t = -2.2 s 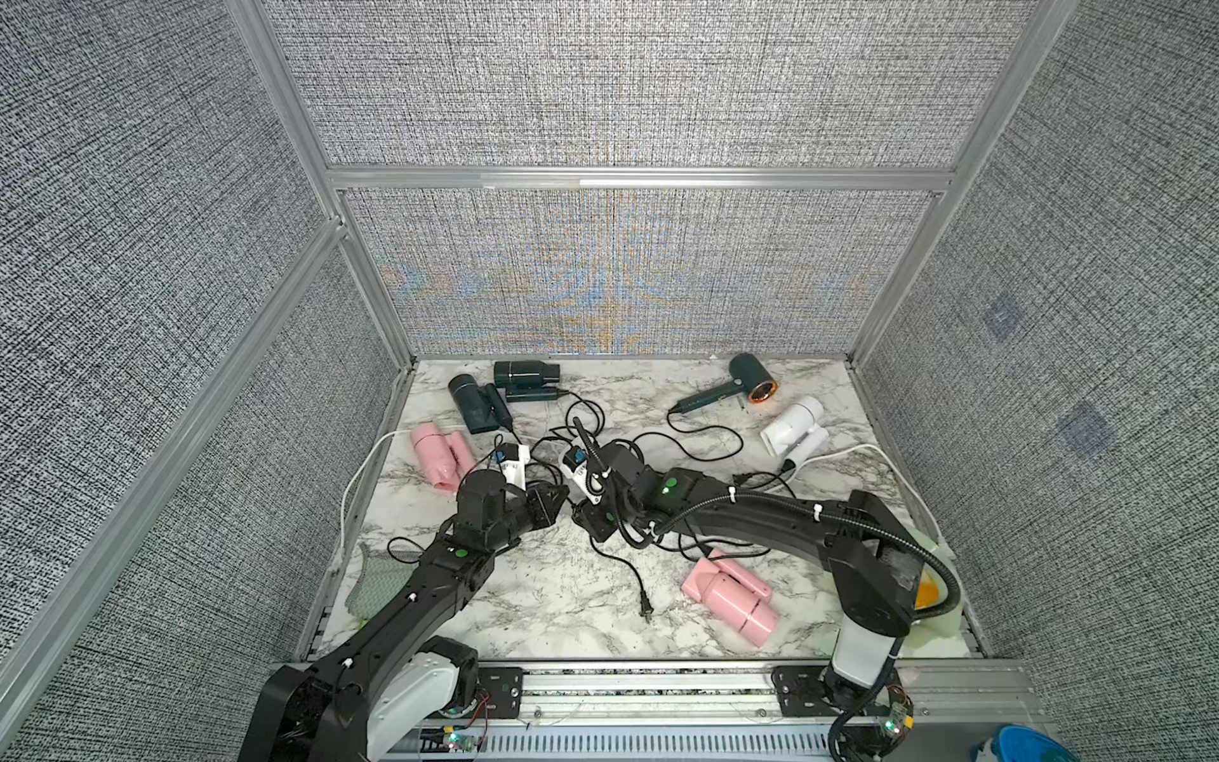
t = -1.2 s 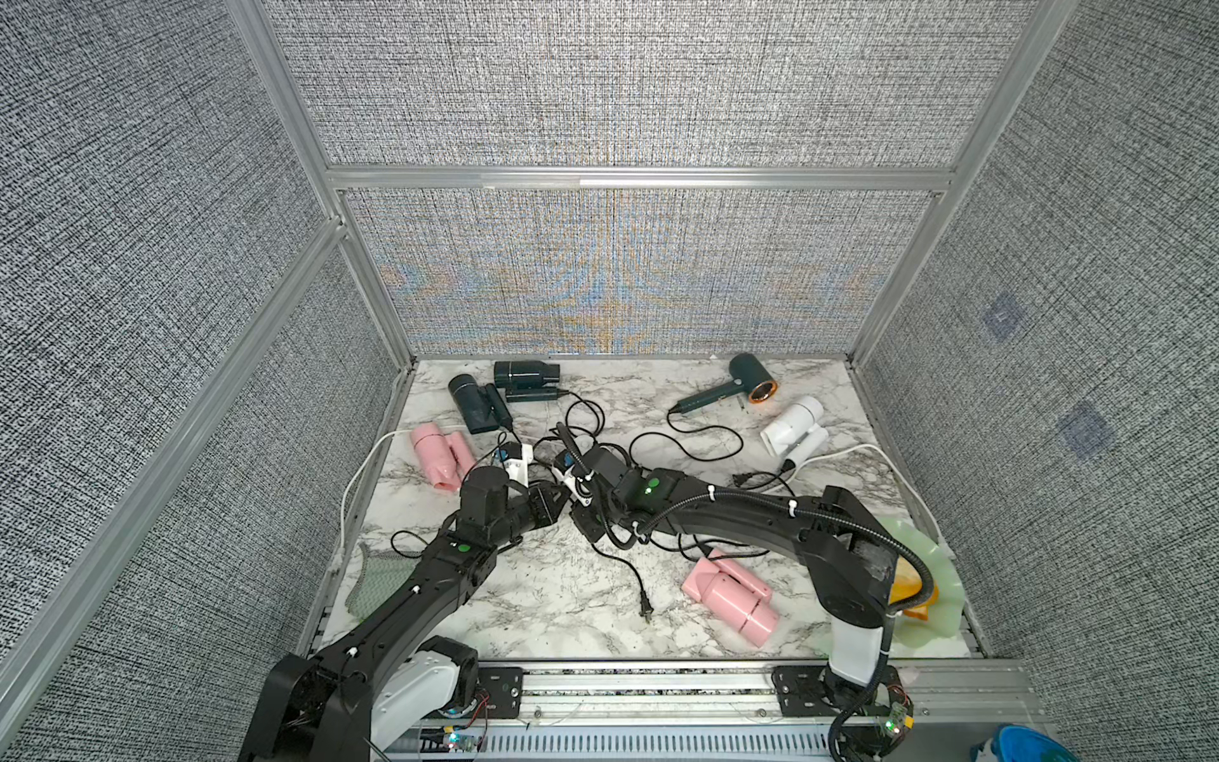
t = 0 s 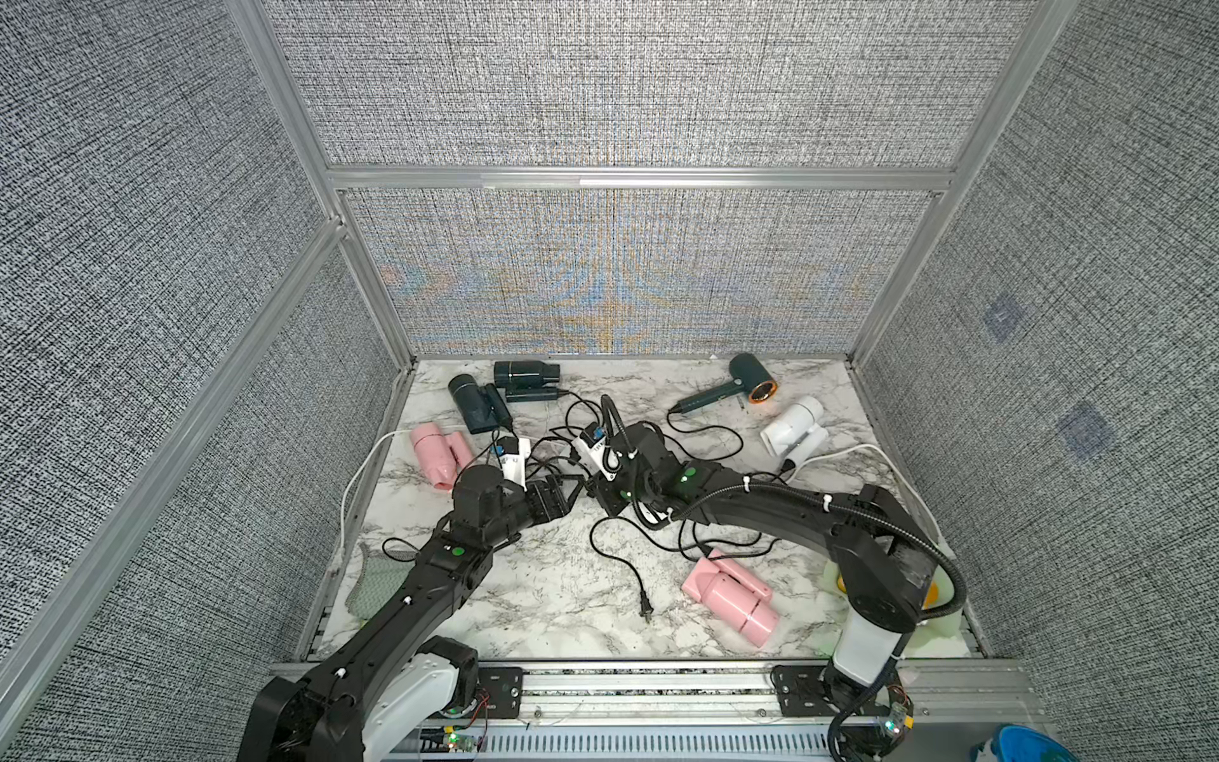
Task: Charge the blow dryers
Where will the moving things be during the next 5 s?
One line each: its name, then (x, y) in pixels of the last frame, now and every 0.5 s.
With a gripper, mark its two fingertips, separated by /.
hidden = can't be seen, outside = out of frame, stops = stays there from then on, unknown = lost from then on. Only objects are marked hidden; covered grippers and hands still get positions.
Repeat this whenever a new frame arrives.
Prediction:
robot's left gripper: (556, 486)/(583, 479) (551, 495)/(583, 487) (547, 505)/(579, 497) stops
robot's right gripper: (588, 483)/(593, 479) (579, 458)/(583, 454) (580, 451)/(584, 447) (579, 454)/(583, 451) (578, 453)/(582, 449) (579, 455)/(583, 452) stops

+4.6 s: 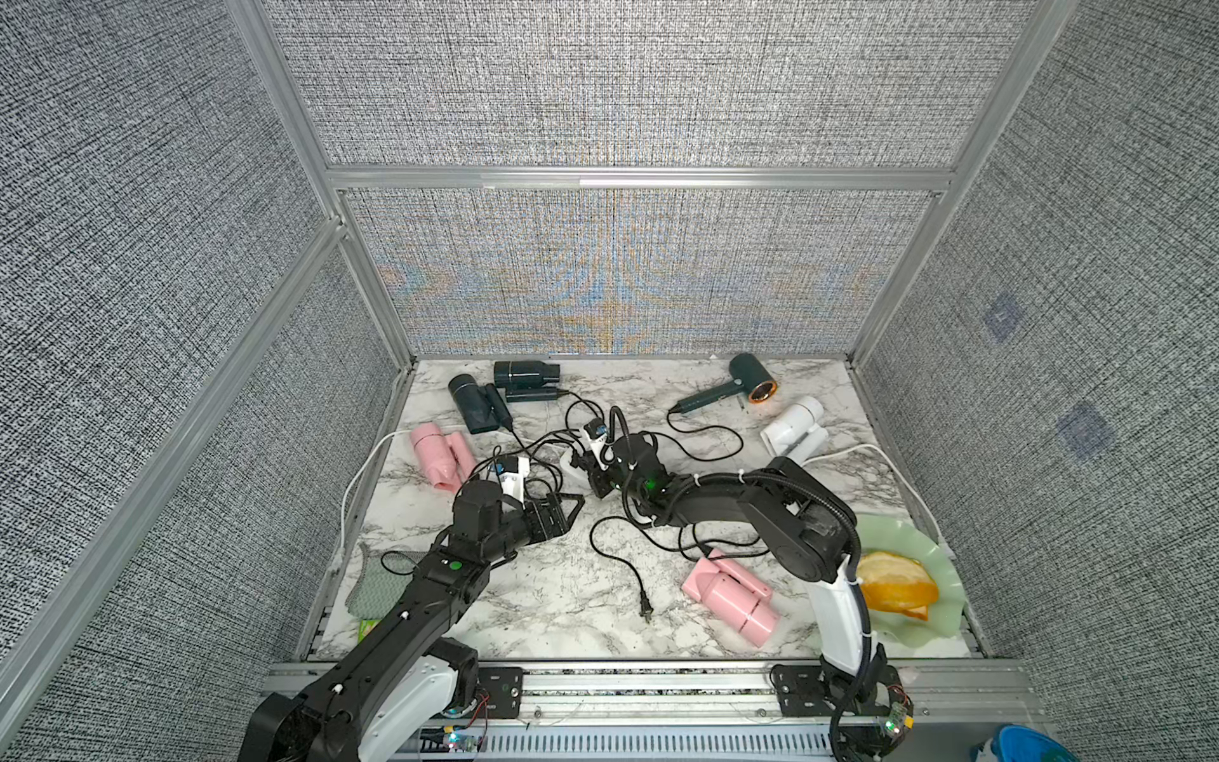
robot's left gripper: (552, 509)/(582, 499) (552, 508)/(583, 499) (552, 510)/(583, 501) (552, 509)/(583, 501) (552, 510)/(583, 501) (552, 509)/(582, 501) (552, 509)/(582, 501) (552, 506)/(584, 498) (554, 496)/(584, 488) (548, 487)/(579, 476) (538, 463)/(573, 455)

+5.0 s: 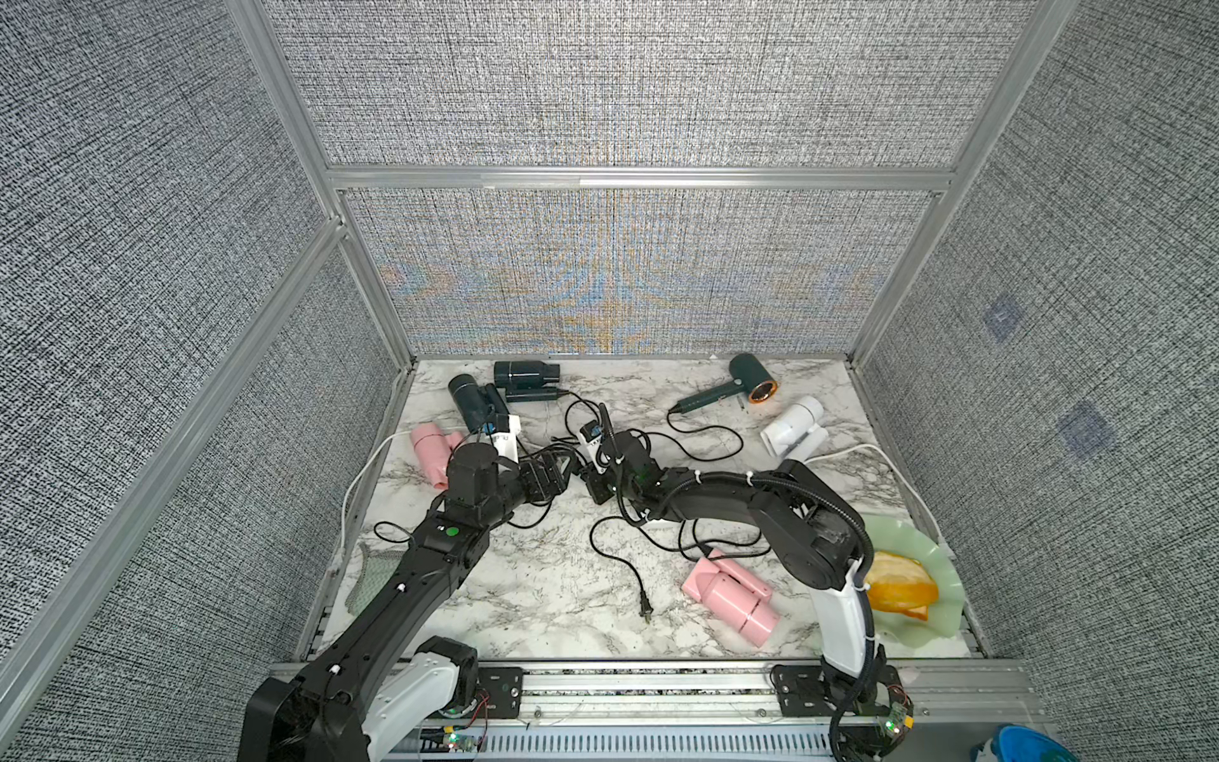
robot's left gripper: (538, 463)/(573, 455) (531, 468)/(566, 461) (534, 472)/(568, 468) (556, 466)/(586, 467) (577, 468)/(610, 470) (595, 472)/(629, 477) (596, 472)/(631, 475) (572, 481)/(607, 480) stops
robot's right gripper: (583, 473)/(588, 470) (574, 486)/(578, 483) (574, 503)/(593, 489) (616, 485)/(638, 473) (677, 470)/(699, 467) (715, 480)/(734, 481) (676, 501)/(688, 499) (654, 495)/(664, 488) (650, 502)/(659, 493) (651, 507)/(659, 498) (656, 497)/(656, 496)

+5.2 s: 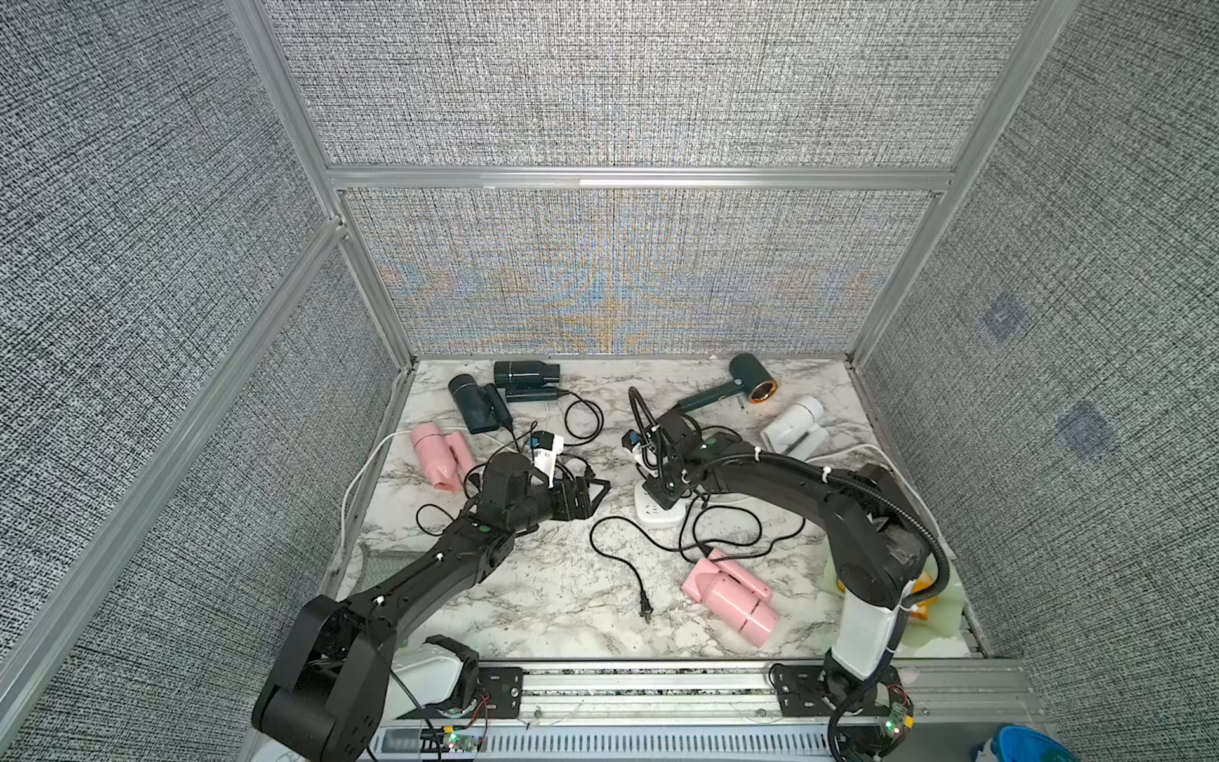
black plug of green dryer: (642, 471) (642, 423) (638, 419) stops
robot's left gripper: (575, 485)/(608, 485) (574, 487)/(607, 488) (574, 490)/(606, 490) (581, 489)/(612, 490) (601, 488)/(631, 494) stops
robot's right gripper: (656, 485)/(656, 484) (658, 423)/(659, 423) (636, 434)/(637, 433) (633, 441)/(653, 429) (702, 477)/(718, 473) (755, 497)/(770, 500) (778, 500)/(793, 505) (780, 485)/(796, 491) (782, 490)/(800, 497) (782, 490)/(799, 498) (787, 497)/(788, 498)

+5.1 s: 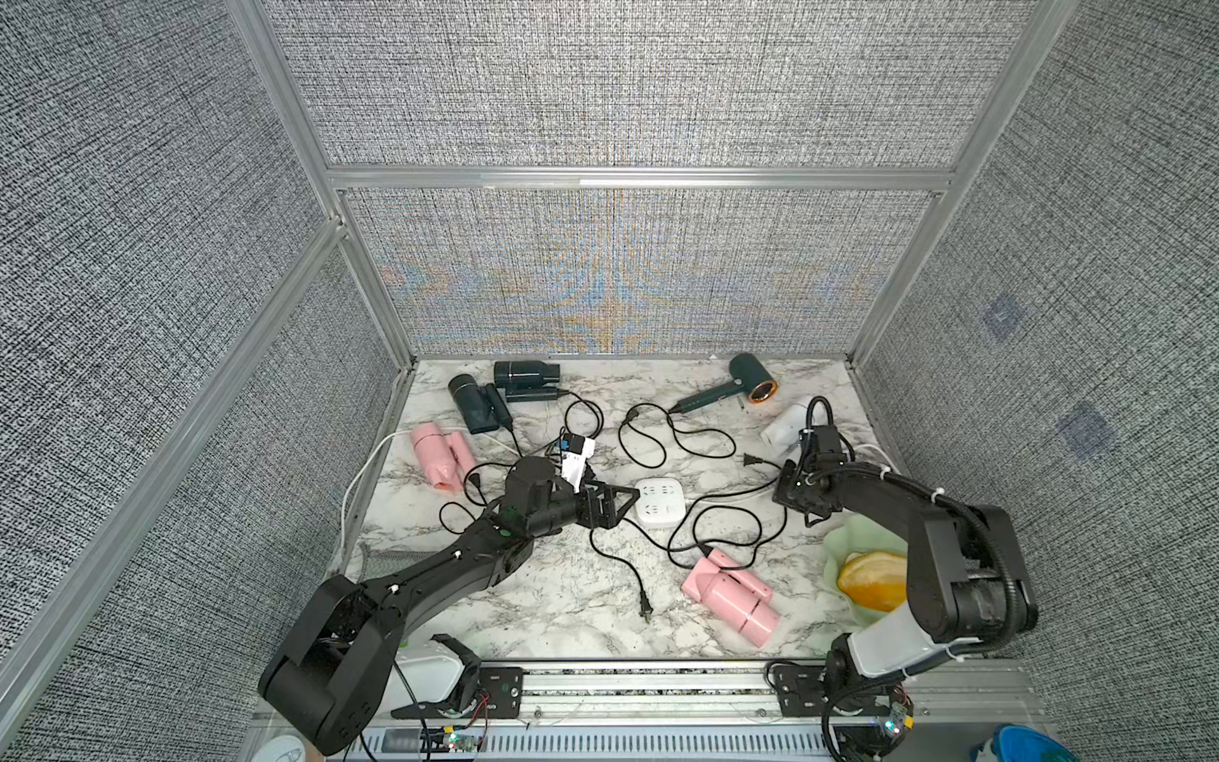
black plug of white dryer: (752, 459) (781, 402) (834, 359) (818, 372) (773, 407) (741, 443) (747, 457) (743, 461) hidden hidden (741, 463)
robot's right gripper: (787, 497)/(787, 497) (816, 440)/(817, 440) (882, 383)/(883, 383) (889, 369)/(890, 369) (812, 429)/(813, 429) (787, 462)/(787, 462) (791, 472)/(798, 473) (753, 467)/(763, 467) (702, 510)/(710, 510) (689, 532)/(696, 533) (689, 534)/(699, 534)

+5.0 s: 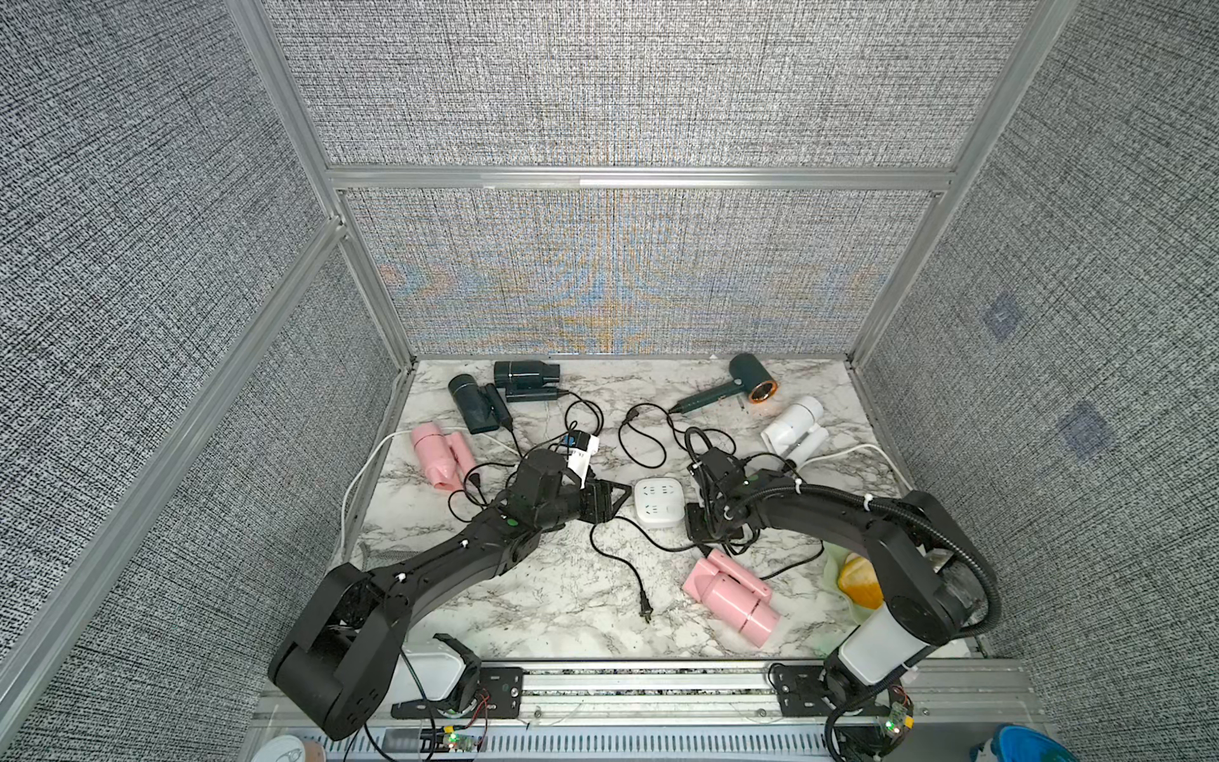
pink folded blow dryer: (731, 596) (729, 596) (710, 600) (684, 594) (672, 594) (668, 592) stops
robot's left gripper: (610, 486)/(631, 490) (609, 486)/(630, 490) (589, 475)/(609, 475) (566, 475)/(586, 472) (560, 480)/(580, 477) (561, 482)/(581, 479) (567, 480)/(587, 479) (593, 476)/(612, 478) stops
robot's right gripper: (689, 534)/(699, 534) (684, 531)/(685, 531) (646, 546)/(646, 546) (609, 563)/(609, 562) (594, 569)/(594, 569) (592, 561)/(594, 559) (611, 522)/(624, 515) (687, 474)/(701, 472) (674, 433)/(682, 433) (647, 403)/(660, 405) (636, 401)/(650, 404)

